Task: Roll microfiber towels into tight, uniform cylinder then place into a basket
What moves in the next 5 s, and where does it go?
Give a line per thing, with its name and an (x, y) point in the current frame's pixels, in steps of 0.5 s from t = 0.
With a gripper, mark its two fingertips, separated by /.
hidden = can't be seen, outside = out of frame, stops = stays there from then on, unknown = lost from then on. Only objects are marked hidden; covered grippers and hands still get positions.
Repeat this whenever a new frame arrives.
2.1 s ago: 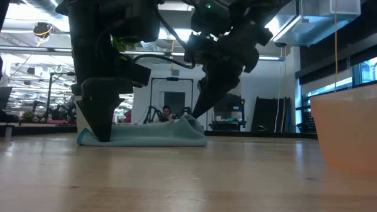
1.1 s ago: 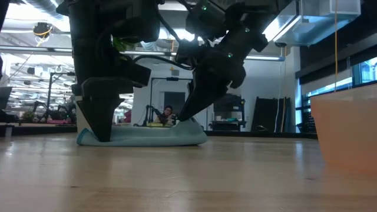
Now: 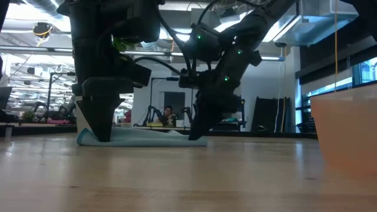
robot's left gripper: (101, 145)/(103, 147) (104, 114)/(105, 114) (101, 85)/(100, 83) (93, 93)/(90, 92) (91, 95)/(90, 94) (96, 96)/(94, 93) (97, 125)/(91, 128) (95, 130)/(89, 134) (100, 129)/(94, 132) (101, 143)/(95, 149) (100, 141)/(95, 147)
robot's right gripper: (191, 141)/(190, 138) (191, 139)/(190, 136) (191, 109)/(186, 108) (193, 119)/(184, 116) (195, 121)/(185, 117) (195, 121)/(185, 117) (192, 128)/(183, 123) (191, 148)/(183, 141) (186, 146)/(183, 143) (183, 143)/(182, 143) (183, 144)/(183, 143)

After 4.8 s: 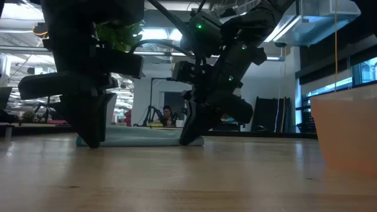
light teal microfiber towel: (140, 137) (140, 137) (140, 137) (139, 134) (139, 130) (145, 128) (150, 132) (152, 133) (151, 133) (154, 133) (154, 134)
robot's left gripper: (100, 142)/(95, 147) (95, 135)/(92, 140) (92, 142)/(89, 147) (84, 146)/(84, 146) (67, 120)/(67, 120) (89, 114)/(89, 114) (96, 123)/(96, 123) (106, 125)/(106, 125) (109, 126)/(111, 125) (112, 122)/(117, 122) (119, 113)/(122, 112)
robot's right gripper: (183, 144)/(183, 143) (183, 144)/(183, 143) (183, 144)/(182, 143) (188, 144)/(187, 144) (196, 112)/(196, 112) (192, 115)/(192, 115) (189, 126)/(189, 127) (188, 129)/(188, 129) (184, 127)/(188, 130) (186, 133)/(192, 134) (185, 132)/(191, 133)

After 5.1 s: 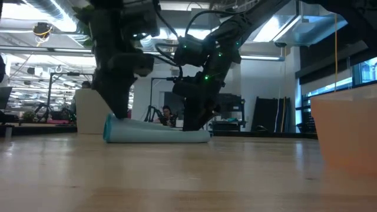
robot's left gripper: (122, 118)/(124, 117) (115, 139)/(118, 140) (115, 140)/(117, 141) (110, 142)/(111, 142) (111, 142)/(112, 142) (113, 142)/(114, 142) (116, 139)/(116, 139) (115, 139)/(115, 139) (126, 108)/(126, 106) (129, 95)/(129, 92) (127, 93)/(123, 90)
robot's right gripper: (185, 132)/(191, 133) (182, 123)/(188, 127) (189, 101)/(192, 105) (195, 101)/(189, 102) (198, 134)/(192, 129) (199, 147)/(194, 141) (198, 146)/(198, 145) stops

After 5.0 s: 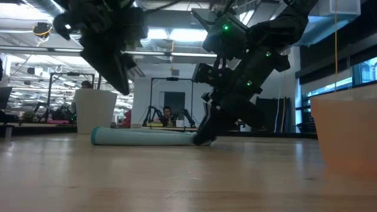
light teal microfiber towel: (152, 137) (151, 137) (152, 137) (152, 137) (150, 136) (152, 130) (155, 126) (158, 127) (162, 132) (162, 126) (162, 129)
robot's left gripper: (127, 93)/(123, 90) (121, 122)/(117, 123) (120, 136)/(117, 138) (112, 148)/(108, 151) (96, 138)/(96, 138) (102, 121)/(102, 121) (104, 103)/(104, 103) (109, 113)/(109, 113) (118, 125)/(118, 125) (109, 110)/(109, 110) (108, 109)/(108, 109)
robot's right gripper: (198, 147)/(198, 146) (196, 145)/(196, 144) (197, 145)/(196, 145) (196, 145)/(196, 144) (200, 143)/(199, 143) (200, 121)/(200, 121) (205, 103)/(206, 105) (208, 118)/(208, 119) (204, 127)/(205, 128) (211, 108)/(212, 109) (212, 110)/(212, 111)

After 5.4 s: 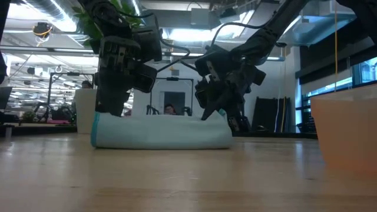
light teal microfiber towel: (162, 132) (153, 135) (149, 135) stops
robot's left gripper: (112, 117)/(112, 117) (116, 128)/(117, 126) (123, 121)/(125, 117) (130, 76)/(130, 71) (110, 35)/(107, 30) (97, 25)/(93, 20) (94, 31)/(89, 26) stops
robot's right gripper: (208, 122)/(208, 123) (205, 119)/(210, 130) (201, 117)/(209, 130) (197, 88)/(201, 99) (194, 44)/(193, 54) (194, 46)/(193, 55) (195, 42)/(192, 51) (193, 39)/(191, 49) (182, 18)/(180, 32) outside/(166, 2) (152, 45)/(152, 62)

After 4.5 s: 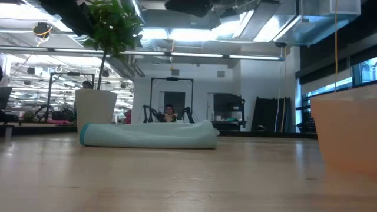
light teal microfiber towel: (149, 135) (149, 135) (149, 135) (147, 136) (144, 136) (142, 136) (144, 135) (150, 130) (152, 114) (174, 78) (250, 37)
robot's left gripper: (94, 31)/(89, 26) (94, 31)/(90, 25) (94, 30)/(90, 25) (94, 31)/(90, 25) (94, 31)/(90, 25) (94, 31)/(90, 25) (94, 31)/(90, 25) (95, 29)/(90, 24) (88, 23)/(82, 15) (90, 19)/(84, 11) outside
robot's right gripper: outside/(166, 2) (152, 45)/(152, 62) (153, 106)/(151, 109) (153, 143)/(151, 143) (151, 148)/(146, 145) (156, 156)/(150, 150) (153, 154)/(151, 151) (150, 129)/(151, 130) (153, 103)/(153, 105) (168, 67)/(168, 68) (233, 32)/(232, 34)

